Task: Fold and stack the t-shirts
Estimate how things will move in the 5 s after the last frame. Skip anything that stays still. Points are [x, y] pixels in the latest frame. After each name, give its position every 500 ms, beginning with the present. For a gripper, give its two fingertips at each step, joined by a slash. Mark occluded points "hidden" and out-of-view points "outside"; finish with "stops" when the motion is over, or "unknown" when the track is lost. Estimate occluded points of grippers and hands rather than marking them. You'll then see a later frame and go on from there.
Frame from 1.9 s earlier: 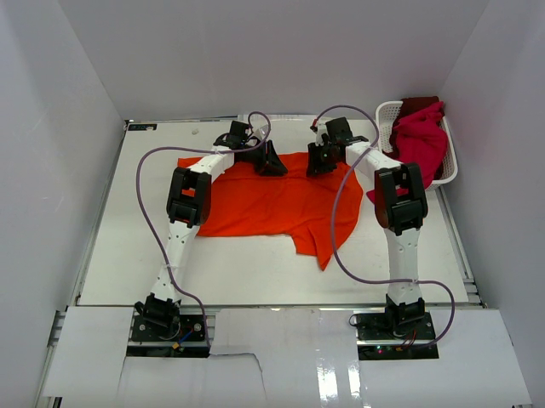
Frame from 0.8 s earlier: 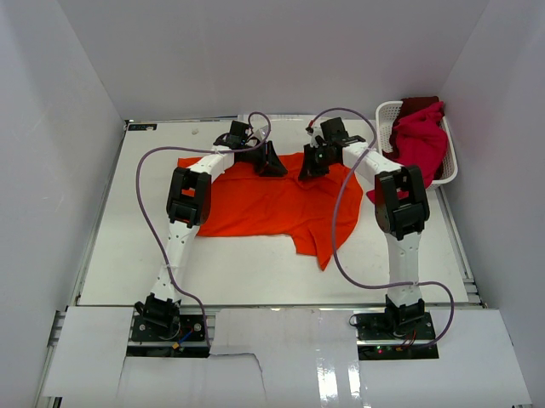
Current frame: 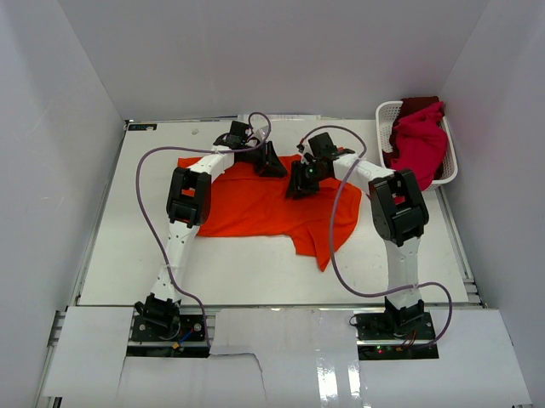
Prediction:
robot's left gripper: [283, 177]/[287, 173] [282, 177]/[287, 174] [276, 178]/[281, 175] [274, 179]/[278, 175] [273, 179]/[278, 175] [272, 178]/[278, 174] [273, 162]/[279, 158] [286, 162]/[292, 158] [286, 170]/[291, 166] [284, 174]/[289, 170] [284, 174]/[289, 170]
robot's right gripper: [286, 196]/[293, 197] [298, 176]/[305, 176] [319, 166]/[325, 167] [318, 159]/[324, 159] [326, 155]/[333, 156] [333, 152]/[340, 153] [329, 153]/[337, 154] [309, 169]/[315, 168] [307, 175]/[313, 173] [305, 180]/[310, 178] [305, 186]/[306, 186]

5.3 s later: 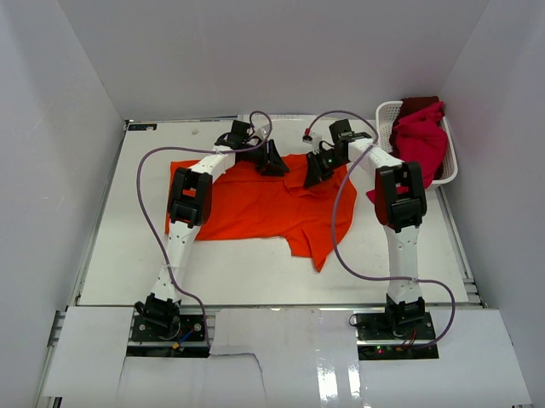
robot's right gripper: [304, 187]/[304, 187] [297, 191]/[297, 191] [299, 200]/[306, 199] [311, 195]/[320, 195] [319, 200]/[328, 202] [318, 199]/[325, 201] [319, 202]/[325, 204] [322, 205]/[322, 205] [329, 206]/[329, 207] [334, 203]/[342, 204] [335, 194]/[343, 195]

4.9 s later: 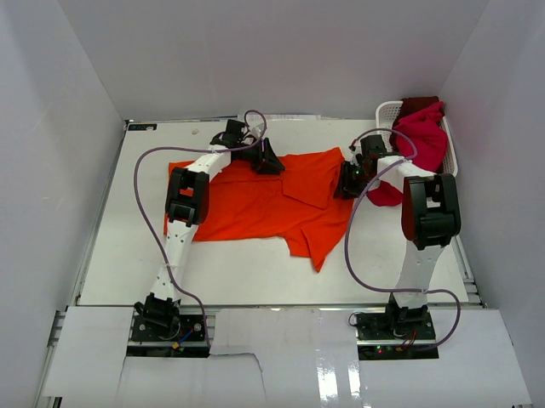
robot's left gripper: [279, 173]/[284, 169] [276, 168]/[280, 164] [268, 156]/[271, 150] [254, 130]/[258, 124] [195, 200]/[204, 191] [187, 225]/[198, 215] [215, 228]/[225, 222] [219, 225]/[229, 219] stops
robot's right gripper: [335, 196]/[343, 198] [335, 184]/[343, 186] [335, 183]/[343, 185] [344, 159]/[354, 159] [339, 222]/[350, 221] [329, 263]/[339, 262] [320, 260]/[331, 259] [313, 256]/[323, 253] [323, 249]/[323, 249] [308, 234]/[308, 234] [322, 246]/[322, 246]

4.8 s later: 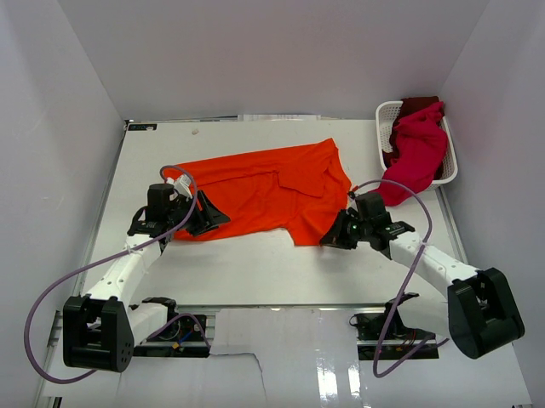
robot's left gripper: [219, 225]/[230, 219] [218, 224]/[229, 218] [214, 221]/[225, 214] [214, 222]/[225, 216] [214, 223]/[226, 217] [212, 223]/[224, 217] [186, 221]/[196, 211] [175, 223]/[184, 211] [174, 223]/[183, 211] [174, 226]/[182, 213] [172, 233]/[180, 219]
robot's right gripper: [320, 242]/[320, 242] [324, 244]/[324, 244] [334, 235]/[335, 249] [349, 204]/[366, 212] [337, 243]/[356, 240] [340, 249]/[356, 248] [340, 242]/[350, 243] [336, 241]/[344, 242] [339, 244]/[346, 245] [343, 248]/[344, 248] [344, 250]/[344, 250]

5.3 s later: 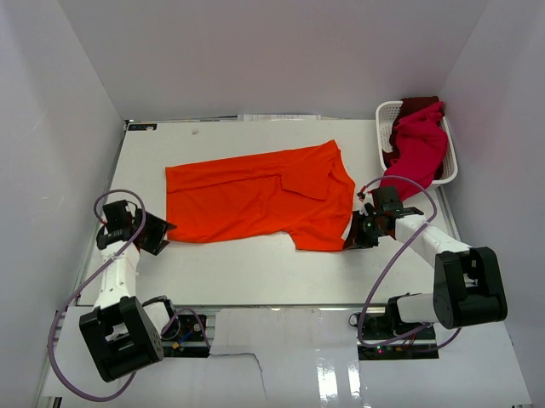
orange t-shirt: [268, 196] [268, 196] [268, 196] [268, 196] [268, 196] [266, 196] [266, 194] [266, 191] [267, 189] [267, 186] [266, 184]
robot's left gripper: [168, 240]/[174, 226] [165, 244]/[170, 232] [166, 242]/[171, 227] [172, 235]/[173, 233] [175, 236]/[175, 236] [176, 240]/[176, 240] [173, 231]/[173, 231] [172, 230]/[172, 230] [168, 221]/[168, 221] [166, 212]/[166, 212] [164, 206]/[164, 206]
robot's right gripper: [345, 247]/[345, 247] [345, 248]/[345, 248] [345, 247]/[345, 247] [345, 247]/[345, 247] [345, 244]/[345, 244] [345, 225]/[345, 225] [344, 212]/[344, 212] [357, 207]/[357, 207] [356, 199]/[356, 199] [346, 187]/[346, 187] [338, 170]/[338, 170]

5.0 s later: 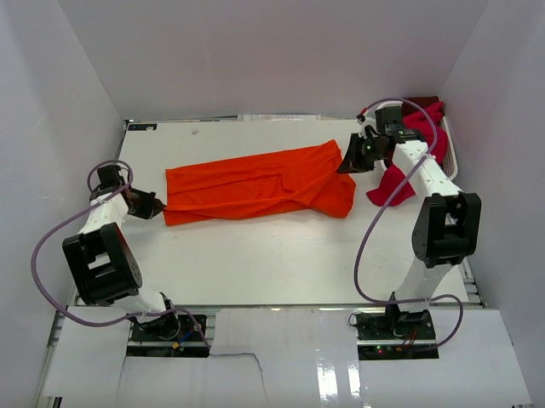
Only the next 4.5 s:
robot's left gripper: [164, 207]/[164, 207] [164, 201]/[164, 201] [167, 193]/[167, 193] [167, 192]/[167, 192] [168, 190]/[168, 190] [167, 187]/[167, 187] [169, 191]/[169, 191] [168, 193]/[171, 180] [160, 183]/[164, 169] [194, 168]/[200, 159]
robot's right gripper: [339, 172]/[339, 172] [332, 153]/[332, 153] [328, 149]/[328, 149] [327, 143]/[327, 143] [325, 141]/[325, 141] [321, 138]/[321, 138] [316, 145]/[316, 145] [312, 144]/[320, 146] [314, 148]/[323, 150] [319, 172]/[329, 174]

